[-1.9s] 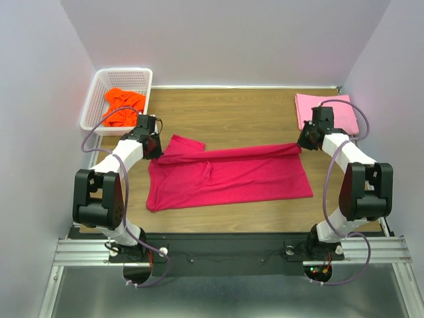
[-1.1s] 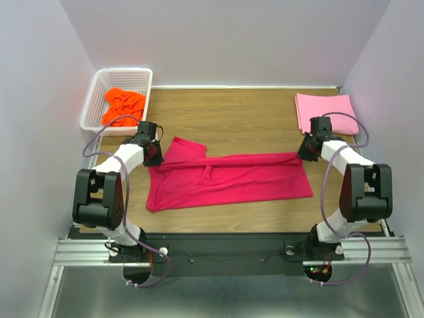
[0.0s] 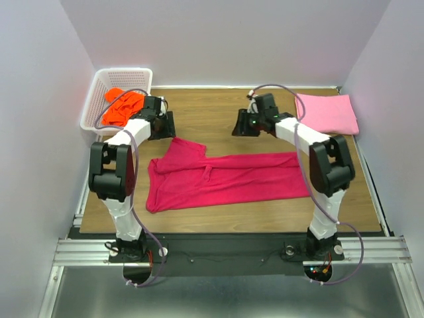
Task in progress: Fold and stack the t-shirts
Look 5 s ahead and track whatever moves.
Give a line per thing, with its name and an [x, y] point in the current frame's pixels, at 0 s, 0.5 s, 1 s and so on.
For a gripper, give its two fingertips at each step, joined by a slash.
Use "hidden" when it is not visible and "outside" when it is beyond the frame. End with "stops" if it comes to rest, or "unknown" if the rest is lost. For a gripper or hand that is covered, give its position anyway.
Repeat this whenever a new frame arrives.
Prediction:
robot's left gripper: [161, 137]/[174, 136] [170, 140]/[182, 138] [175, 139]/[181, 139] [177, 140]/[177, 140] [168, 156]/[168, 156] [172, 186]/[172, 186] [175, 203]/[177, 203] [164, 177]/[175, 173] [151, 164]/[161, 160] [156, 165]/[160, 163] [150, 164]/[150, 164]
robot's right gripper: [232, 134]/[239, 135] [206, 144]/[214, 145] [199, 148]/[203, 149] [201, 149]/[201, 149] [200, 158]/[200, 158] [204, 185]/[204, 185] [206, 188]/[208, 187] [232, 163]/[240, 161] [277, 144]/[287, 146] [281, 148]/[289, 150] [291, 155]/[297, 157]

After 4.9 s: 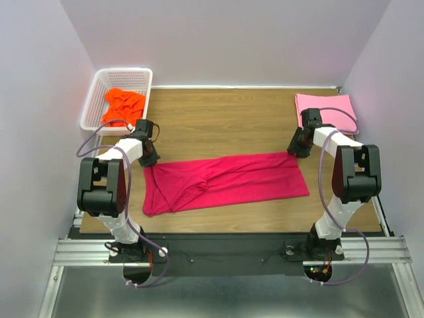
robot's left gripper: [152, 165]/[152, 165] [141, 165]/[155, 159] [178, 145]/[195, 144] [194, 153]/[211, 154] [192, 156]/[209, 157] [191, 156]/[208, 157] [191, 156]/[208, 157] [204, 158]/[220, 161] [207, 167]/[222, 172] stops
robot's right gripper: [290, 153]/[295, 156] [292, 151]/[298, 154] [268, 141]/[278, 142] [245, 150]/[252, 150] [235, 160]/[242, 159] [235, 166]/[242, 165] [243, 178]/[250, 177] [252, 160]/[258, 159] [260, 157]/[266, 156] [265, 164]/[270, 164] [272, 173]/[277, 172]

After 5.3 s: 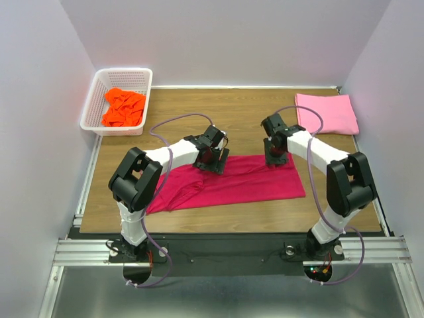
magenta t-shirt: [219, 182] [219, 182] [219, 182] [219, 182] [219, 182] [219, 182] [219, 181] [219, 177] [220, 175] [220, 175] [224, 173]
robot's left gripper: [205, 169]/[221, 174] [205, 169]/[221, 174] [205, 170]/[220, 174] [205, 170]/[220, 174] [204, 168]/[220, 173] [159, 149]/[174, 145] [149, 167]/[157, 163] [146, 160]/[155, 155] [159, 149]/[176, 144] [170, 164]/[185, 160] [181, 142]/[196, 140]
robot's right gripper: [270, 166]/[275, 165] [263, 160]/[268, 159] [265, 164]/[270, 163] [269, 171]/[274, 171] [274, 177]/[279, 177] [281, 158]/[286, 159] [284, 155]/[287, 156] [294, 154]/[295, 155] [285, 155]/[292, 157] [273, 171]/[282, 172] [270, 186]/[280, 189]

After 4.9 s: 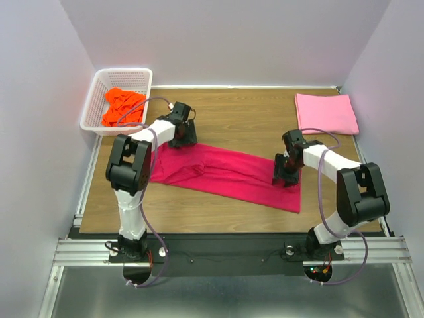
magenta t-shirt: [224, 174] [225, 167] [224, 163] stops
robot's left gripper: [178, 148]/[193, 145] [196, 117]/[210, 116] [199, 114]/[213, 114] [186, 111]/[198, 110] [185, 137]/[197, 135] [181, 151]/[191, 149] [178, 140]/[189, 138] [178, 132]/[188, 130] [170, 146]/[180, 144] [173, 128]/[183, 126] [185, 130]/[194, 129]
robot's right gripper: [271, 184]/[281, 187] [252, 199]/[262, 199] [231, 184]/[242, 182] [238, 172]/[246, 170] [239, 172]/[247, 170] [240, 173]/[248, 170] [247, 179]/[254, 177] [248, 179]/[255, 177] [249, 181]/[255, 179] [251, 183]/[257, 182] [252, 193]/[257, 191]

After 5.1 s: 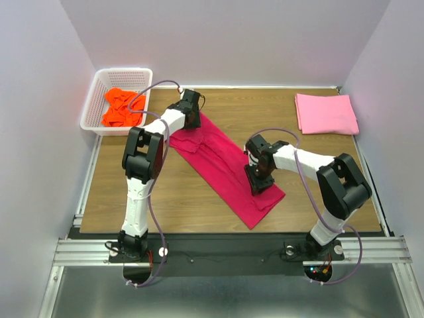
magenta t-shirt: [222, 162] [215, 158] [208, 153] stops
robot's left gripper: [186, 127]/[195, 126] [195, 111]/[205, 111] [194, 105]/[209, 105] [193, 140]/[212, 137] [206, 221]/[223, 218] [200, 218]/[215, 212] [200, 217]/[209, 214] [206, 219]/[211, 218] stops
robot's right gripper: [251, 195]/[257, 194] [227, 198]/[232, 196] [221, 178]/[235, 175] [250, 186]/[258, 185] [252, 193]/[261, 192] [251, 192]/[259, 192] [250, 192]/[257, 192] [248, 194]/[254, 194] [246, 199]/[252, 198] [245, 203]/[252, 202] [251, 203]/[251, 203]

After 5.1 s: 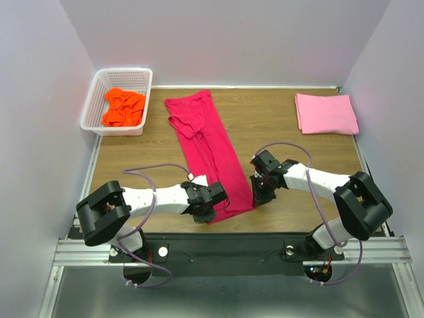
magenta t-shirt: [209, 155] [213, 160] [213, 160] [210, 153] [206, 143] [205, 140] stops
robot's left gripper: [208, 221]/[208, 221] [210, 226]/[210, 226] [211, 230]/[212, 230] [203, 205]/[204, 205] [187, 169]/[188, 169] [182, 156]/[182, 156] [183, 152]/[184, 151] [182, 152]/[183, 152] [182, 150]/[182, 150] [173, 150]/[187, 146] [166, 154]/[183, 149]
robot's right gripper: [254, 205]/[254, 205] [261, 209]/[261, 209] [262, 209]/[262, 209] [251, 184]/[251, 184] [236, 154]/[236, 154] [232, 146]/[232, 146] [233, 140]/[233, 140] [231, 139]/[231, 139] [230, 141]/[230, 141] [226, 138]/[232, 137] [222, 145]/[225, 144]

